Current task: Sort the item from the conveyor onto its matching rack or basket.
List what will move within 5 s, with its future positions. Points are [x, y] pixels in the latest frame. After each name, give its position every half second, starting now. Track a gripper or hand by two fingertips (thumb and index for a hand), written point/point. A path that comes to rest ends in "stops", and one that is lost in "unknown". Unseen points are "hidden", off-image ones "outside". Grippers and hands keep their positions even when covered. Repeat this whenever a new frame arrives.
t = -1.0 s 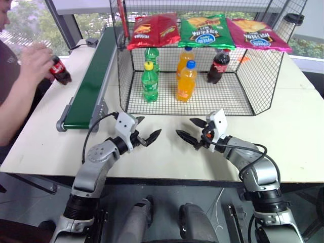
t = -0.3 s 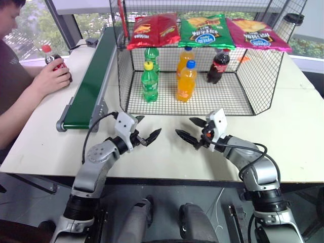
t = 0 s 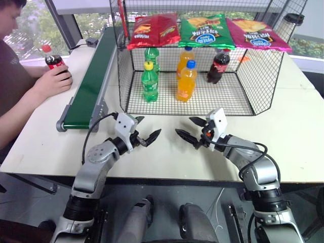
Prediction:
cola bottle with red cap: [57, 65] [57, 65] [88, 32] [89, 43] [87, 55] [80, 72] [71, 93] [82, 96] [117, 92] [164, 111] [176, 113]
left gripper: [144, 117]/[161, 129] [142, 109]/[160, 122] [133, 97]/[153, 110] [123, 91]/[146, 103] [91, 87]/[119, 91] [62, 101]/[89, 100] [66, 102]/[90, 103] [79, 101]/[101, 102] [113, 97]/[135, 103] [157, 114]/[176, 127] [168, 117]/[187, 130]
right gripper: [175, 129]/[189, 118] [174, 127]/[188, 115] [169, 119]/[182, 104] [165, 123]/[178, 106] [162, 124]/[173, 105] [161, 124]/[172, 105] [161, 124]/[171, 105] [163, 122]/[174, 104] [166, 120]/[178, 101] [169, 114]/[182, 94] [168, 103]/[175, 91]
hand on the left: [66, 67]/[70, 74] [66, 67]/[70, 74] [91, 31]/[100, 38] [58, 74]/[60, 82] outside outside outside outside outside outside outside

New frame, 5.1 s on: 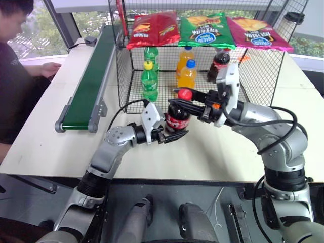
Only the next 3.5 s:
cola bottle with red cap: [179, 113] [180, 111] [191, 102] [220, 84] [223, 84] stops
left gripper: [171, 117]/[189, 131] [171, 114]/[188, 129] [165, 109]/[178, 128] [151, 100]/[167, 116] [156, 99]/[172, 115] [159, 98]/[175, 115] [157, 102]/[173, 118] [150, 113]/[166, 128]
right gripper: [168, 100]/[173, 90] [170, 97]/[175, 87] [182, 85]/[191, 78] [216, 63]/[227, 59] [218, 61]/[234, 59] [219, 62]/[239, 61] [216, 80]/[236, 75] [189, 120]/[204, 111]

